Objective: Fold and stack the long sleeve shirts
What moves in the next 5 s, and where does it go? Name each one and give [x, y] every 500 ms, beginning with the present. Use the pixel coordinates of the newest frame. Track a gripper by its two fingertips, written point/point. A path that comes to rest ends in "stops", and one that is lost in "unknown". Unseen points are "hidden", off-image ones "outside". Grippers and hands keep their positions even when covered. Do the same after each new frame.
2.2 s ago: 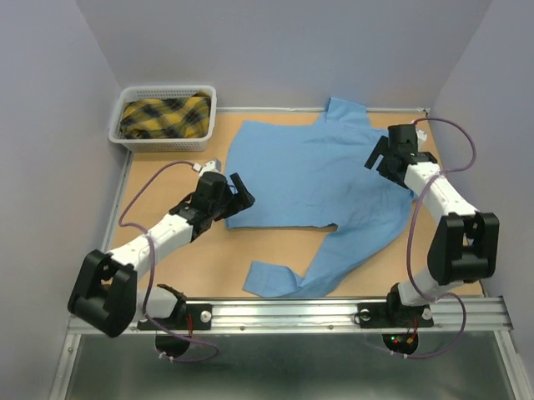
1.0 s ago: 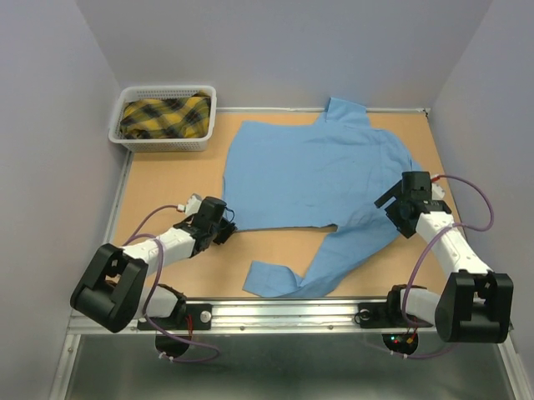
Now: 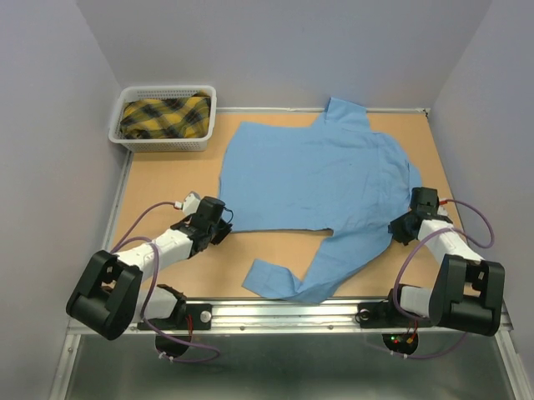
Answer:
robot's left gripper: [228, 229]/[228, 229] [222, 231]/[222, 231] [218, 210]/[218, 210] [225, 197]/[225, 197] [226, 188]/[226, 188] [227, 190]/[232, 189] [222, 181]/[243, 174] [224, 184]/[246, 175] [230, 193]/[251, 184] [231, 193]/[252, 185] [230, 197]/[250, 189]
robot's right gripper: [392, 232]/[393, 234] [398, 239]/[398, 239] [405, 219]/[405, 219] [404, 208]/[404, 208] [404, 198]/[404, 198] [403, 200]/[403, 200] [402, 191]/[408, 197] [403, 186]/[409, 193] [420, 193]/[429, 208] [404, 202]/[411, 217] [402, 203]/[408, 218]

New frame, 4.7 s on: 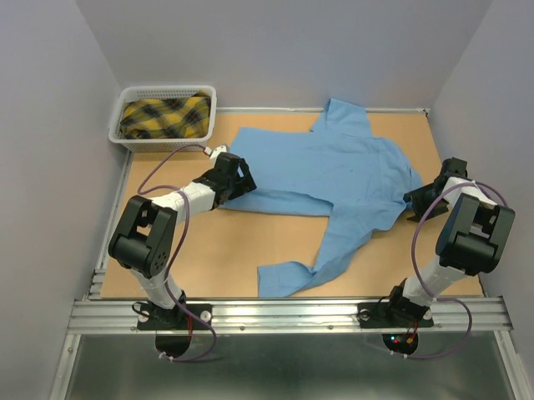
robot's left gripper: [231, 193]/[252, 185] [230, 198]/[250, 189] [229, 197]/[249, 187] [229, 196]/[249, 187] [229, 195]/[248, 185] [231, 196]/[249, 184] [230, 190]/[251, 178] [234, 195]/[255, 185] [236, 186]/[257, 176] [279, 219]/[302, 232] [298, 269]/[312, 292]
robot's right gripper: [402, 206]/[408, 218] [402, 201]/[408, 218] [405, 200]/[410, 217] [405, 203]/[408, 213] [415, 214]/[415, 214] [422, 214]/[424, 220] [416, 181]/[425, 197] [385, 202]/[396, 216] [383, 199]/[393, 214] [389, 185]/[403, 201] [380, 190]/[396, 206]

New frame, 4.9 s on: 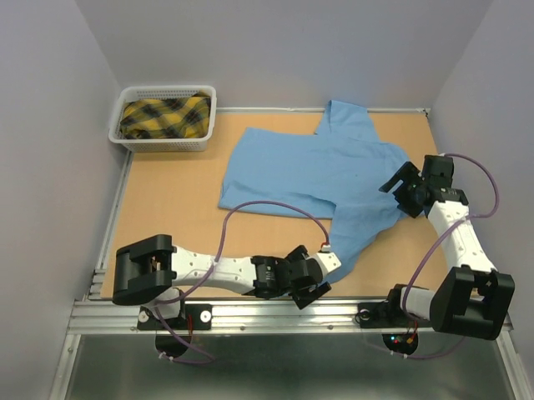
light blue long sleeve shirt: [332, 186] [332, 185] [332, 183] [331, 176] [330, 172] stops
robot's left gripper: [296, 268]/[310, 292] [302, 276]/[312, 294] [306, 280]/[306, 280] [292, 199]/[292, 199] [289, 160]/[289, 160] [290, 132]/[290, 132] [292, 118]/[292, 118] [298, 112]/[298, 112] [305, 116]/[305, 116] [305, 113]/[305, 113] [312, 122]/[312, 122]
robot's right gripper: [380, 189]/[397, 205] [380, 191]/[397, 207] [382, 192]/[399, 207] [385, 191]/[402, 206] [385, 192]/[402, 207] [382, 189]/[395, 201] [371, 197]/[376, 202] [371, 194]/[373, 198] [368, 197]/[371, 202] [349, 180]/[351, 183] [348, 175]/[350, 179]

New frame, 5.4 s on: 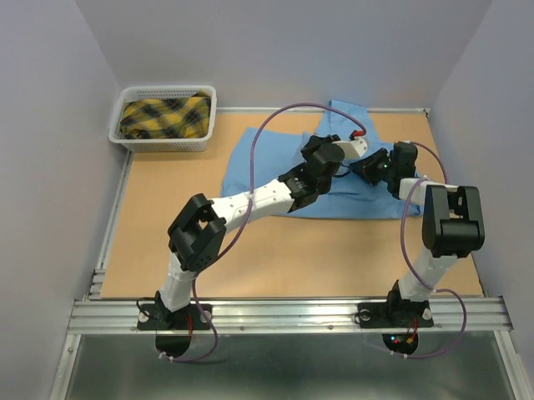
robot's left gripper: [313, 137]/[313, 137] [312, 157]/[315, 162] [303, 192]/[318, 211] [243, 174]/[262, 171] [246, 183]/[264, 177] [242, 186]/[258, 178] [239, 187]/[254, 178] [235, 188]/[249, 177] stops
robot's right gripper: [350, 165]/[352, 169] [364, 156]/[369, 162] [374, 168]/[382, 177] [385, 184]/[394, 197] [409, 200]/[417, 213] [413, 197]/[421, 209] [406, 189]/[416, 196] [395, 195]/[404, 200] [397, 198]/[400, 199] [407, 203]/[407, 203] [421, 203]/[421, 203]

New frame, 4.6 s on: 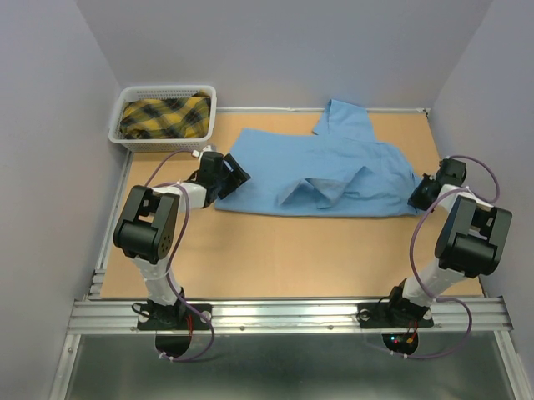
robot's left gripper: [234, 188]/[248, 177] [232, 189]/[246, 178] [227, 179]/[242, 167] [233, 201]/[248, 191] [234, 202]/[250, 192] [231, 205]/[247, 195] [228, 200]/[244, 190] [227, 201]/[244, 191] [228, 203]/[244, 193] [227, 202]/[243, 191] [233, 200]/[249, 189]
robot's right gripper: [412, 203]/[412, 203] [421, 197]/[424, 200] [391, 178]/[399, 192] [360, 188]/[364, 201] [361, 192]/[365, 204] [371, 211]/[377, 223] [395, 197]/[402, 209] [395, 202]/[398, 208] [401, 215]/[403, 220] [404, 216]/[406, 221] [355, 204]/[358, 211]

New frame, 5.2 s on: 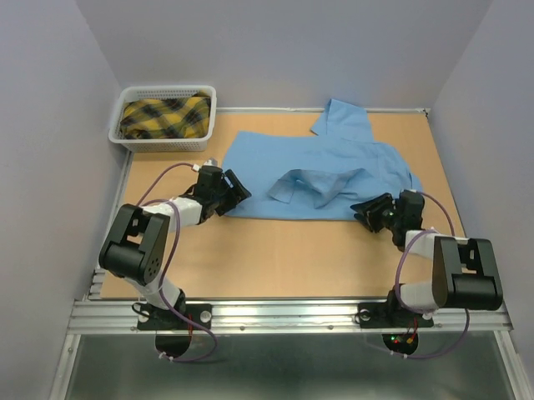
robot's left gripper: [235, 204]/[250, 194] [234, 203]/[246, 191] [224, 216]/[239, 204] [252, 191]/[273, 193] [265, 192]/[280, 195] [274, 183]/[274, 183] [263, 156]/[263, 156] [271, 120]/[271, 120] [292, 107]/[292, 107] [301, 107]/[301, 107] [290, 150]/[290, 150]
robot's right gripper: [351, 206]/[354, 213] [387, 208]/[388, 216] [396, 213]/[398, 222] [389, 193]/[399, 210] [381, 194]/[392, 209] [380, 196]/[391, 210] [370, 194]/[382, 208] [352, 189]/[362, 199] [340, 184]/[345, 190] [340, 179]/[344, 185] [346, 186]/[350, 192]

